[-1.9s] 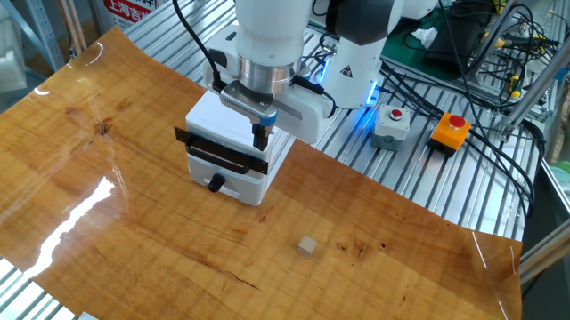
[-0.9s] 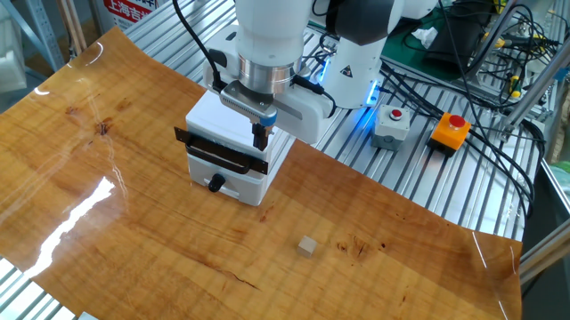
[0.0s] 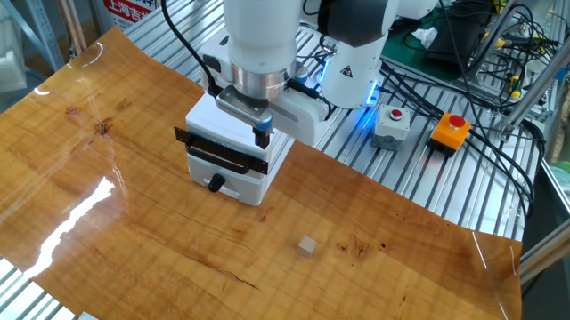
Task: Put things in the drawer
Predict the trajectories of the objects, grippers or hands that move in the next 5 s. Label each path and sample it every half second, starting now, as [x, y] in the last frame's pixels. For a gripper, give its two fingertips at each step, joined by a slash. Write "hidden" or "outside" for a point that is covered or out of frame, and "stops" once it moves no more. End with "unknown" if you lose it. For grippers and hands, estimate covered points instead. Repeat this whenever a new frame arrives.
gripper: [261, 145]/[261, 145] [257, 149]/[257, 149] [250, 152]/[250, 152] [234, 149]/[234, 149] [232, 150]/[232, 150] [231, 151]/[231, 151] [231, 150]/[231, 150] [232, 150]/[232, 150] [230, 151]/[230, 151] [217, 148]/[217, 148] [208, 143]/[208, 143]

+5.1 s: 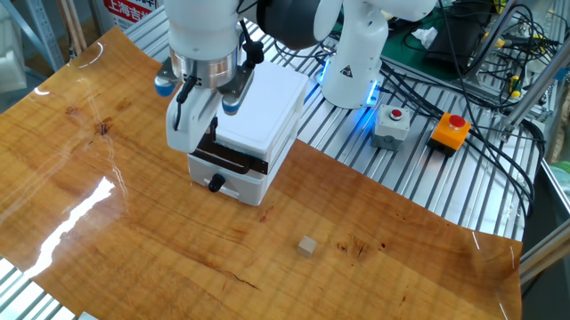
gripper: [208, 143]/[208, 143] [208, 142]/[208, 142] [208, 142]/[208, 142] [208, 142]/[208, 142] [216, 128]/[200, 157] [215, 135]/[198, 170] [215, 142]/[199, 178] [216, 146]/[200, 182] [216, 153]/[200, 188] [216, 158]/[200, 193] [216, 161]/[200, 196]

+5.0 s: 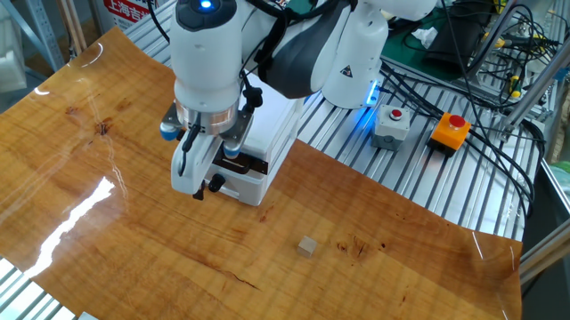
white plastic drawer with black handle: [244, 121] [244, 121] [244, 121] [242, 123] [240, 125] [238, 130] [235, 133] [232, 138] [228, 142] [224, 146] [224, 146]
gripper: [216, 161]/[200, 196] [218, 160]/[202, 194] [217, 160]/[200, 194] [215, 165]/[199, 198] [213, 167]/[196, 201] [210, 169]/[193, 204] [208, 172]/[191, 206] [204, 177]/[185, 212] [199, 182]/[179, 217] stops

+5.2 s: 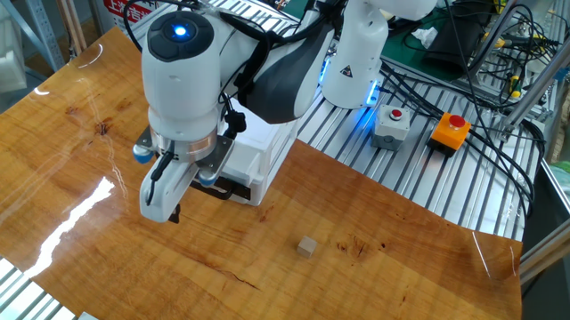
gripper: [197, 181]/[176, 218] [198, 180]/[177, 217] [204, 173]/[183, 212] [212, 169]/[198, 210] [226, 163]/[223, 205] [234, 158]/[240, 200] [248, 152]/[265, 192] [255, 149]/[277, 186] [260, 144]/[286, 179] stops

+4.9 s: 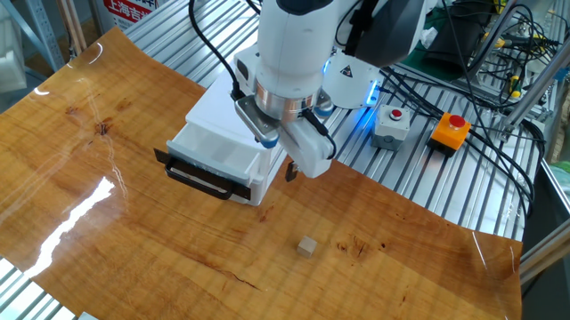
gripper: [260, 143]/[288, 176] [258, 144]/[290, 175] [259, 145]/[292, 175] [278, 157]/[311, 188] [291, 171]/[324, 202] [293, 175]/[324, 206] [298, 195]/[330, 226] [298, 199]/[330, 230] [298, 204]/[329, 235] stops

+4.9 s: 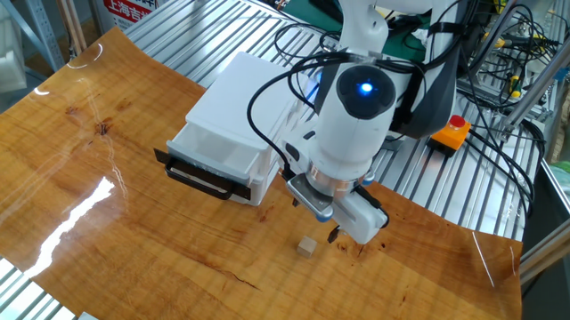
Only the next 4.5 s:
gripper: [298, 207]/[329, 238] [298, 206]/[328, 238] [299, 205]/[330, 237] [300, 209]/[331, 240] [306, 224]/[336, 255] [299, 231]/[330, 261] [296, 235]/[327, 264] stops

